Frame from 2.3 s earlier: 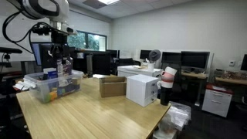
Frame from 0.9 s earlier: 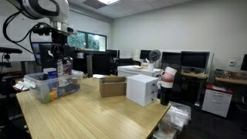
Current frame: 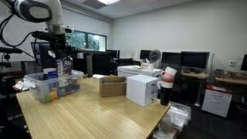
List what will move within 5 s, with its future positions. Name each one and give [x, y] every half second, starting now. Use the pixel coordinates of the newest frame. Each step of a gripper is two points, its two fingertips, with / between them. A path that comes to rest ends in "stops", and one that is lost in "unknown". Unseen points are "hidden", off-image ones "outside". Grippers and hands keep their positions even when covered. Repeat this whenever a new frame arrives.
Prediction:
purple snack bag: [64, 72] [64, 72] [64, 72] [64, 72] [63, 72] [63, 72] [64, 72] [64, 71] [67, 67] [74, 60] [84, 52]
gripper: [68, 61]/[58, 58] [60, 60]/[48, 57] [57, 64]/[45, 63] [66, 71]/[55, 71] [67, 73]/[57, 73] [66, 75]/[58, 75] [63, 76]/[60, 76] [60, 74]/[59, 74] [63, 69]/[62, 69] [70, 60]/[69, 60] [81, 51]/[81, 51]

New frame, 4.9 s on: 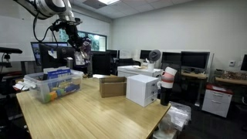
purple snack bag: [83, 53] [92, 53] [94, 64] [87, 76] [79, 81] [74, 84] [75, 86] [79, 91] [81, 94] stops
gripper: [80, 52]/[79, 52] [90, 51]/[89, 51] [92, 64]/[92, 64] [82, 75]/[82, 75] [77, 80]/[76, 80] [68, 85]/[68, 85] [71, 85]/[70, 85] [74, 91]/[74, 91] [79, 95]/[78, 95] [80, 96]/[75, 95] [79, 81]/[70, 80]

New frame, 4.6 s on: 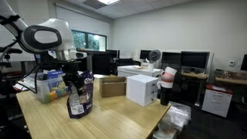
gripper: [80, 95]/[74, 94] [79, 75]/[70, 74] [73, 60]/[64, 59] [65, 61]/[56, 61] [62, 68]/[55, 67] [62, 69]/[55, 67] [60, 70]/[53, 69] [58, 72]/[52, 71] [57, 75]/[50, 74] [54, 78]/[47, 76] [54, 79]/[47, 77]

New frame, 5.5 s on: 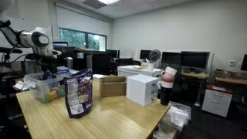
blue cardboard food box: [57, 79] [57, 79] [57, 79] [57, 79] [57, 79] [57, 78] [58, 77] [59, 76] [59, 74] [57, 79] [57, 80]
gripper: [54, 79]/[47, 77] [53, 80]/[48, 79] [51, 80]/[50, 80] [51, 80]/[51, 80] [51, 79]/[51, 79] [52, 77]/[52, 77] [54, 74]/[54, 74] [55, 73]/[55, 72] [57, 70]/[57, 70] [62, 67]/[62, 67] [65, 66]/[65, 66]

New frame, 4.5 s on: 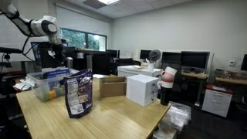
gripper: [63, 67]/[62, 67] [65, 66]/[65, 66] [66, 69]/[65, 69] [68, 69]/[65, 68] [68, 69]/[65, 68] [68, 68]/[64, 68] [64, 66]/[58, 66] [62, 69]/[56, 69] [60, 72]/[54, 72] [58, 75]/[52, 74] [57, 77]/[51, 76]

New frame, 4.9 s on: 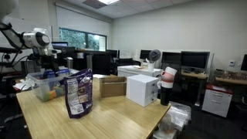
blue cardboard food box: [57, 80] [57, 80] [57, 80] [57, 80] [57, 79] [57, 78] [57, 78] [57, 77] [57, 77] [57, 75] [58, 74]
gripper: [57, 77]/[51, 76] [56, 78]/[52, 78] [56, 79]/[54, 79] [55, 78]/[55, 78] [54, 78]/[54, 78] [56, 75]/[55, 75] [56, 74]/[56, 74] [56, 74]/[56, 74] [57, 72]/[57, 72] [59, 69]/[58, 69] [60, 67]/[59, 67]

